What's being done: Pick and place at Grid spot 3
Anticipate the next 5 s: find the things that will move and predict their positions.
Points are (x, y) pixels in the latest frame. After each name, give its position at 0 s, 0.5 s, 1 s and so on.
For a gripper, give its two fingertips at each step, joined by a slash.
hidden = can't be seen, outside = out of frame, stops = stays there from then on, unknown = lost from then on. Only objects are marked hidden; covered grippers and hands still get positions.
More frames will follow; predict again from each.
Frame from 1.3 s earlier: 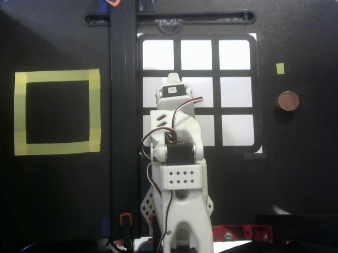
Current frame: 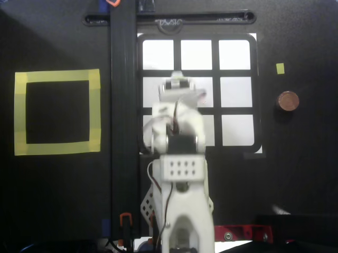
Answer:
white robot gripper: (176, 72)/(177, 75) (208, 67)/(213, 71) (239, 61)/(249, 67) (264, 60)/(279, 69) (266, 75)/(284, 90) (267, 90)/(289, 111) (273, 91)/(290, 110) (279, 93)/(290, 110) (262, 80)/(274, 94) (231, 59)/(247, 67) (201, 37)/(220, 40)

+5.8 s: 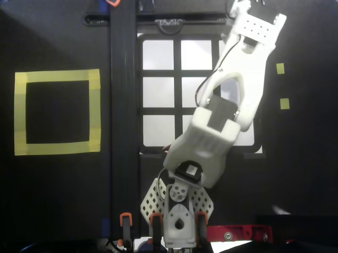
white robot gripper: (229, 46)/(247, 54) (219, 42)/(246, 56) (206, 34)/(240, 51) (197, 30)/(230, 42) (199, 30)/(215, 34) (193, 35)/(198, 38) (179, 66)/(180, 69) (175, 75)/(176, 78) stops

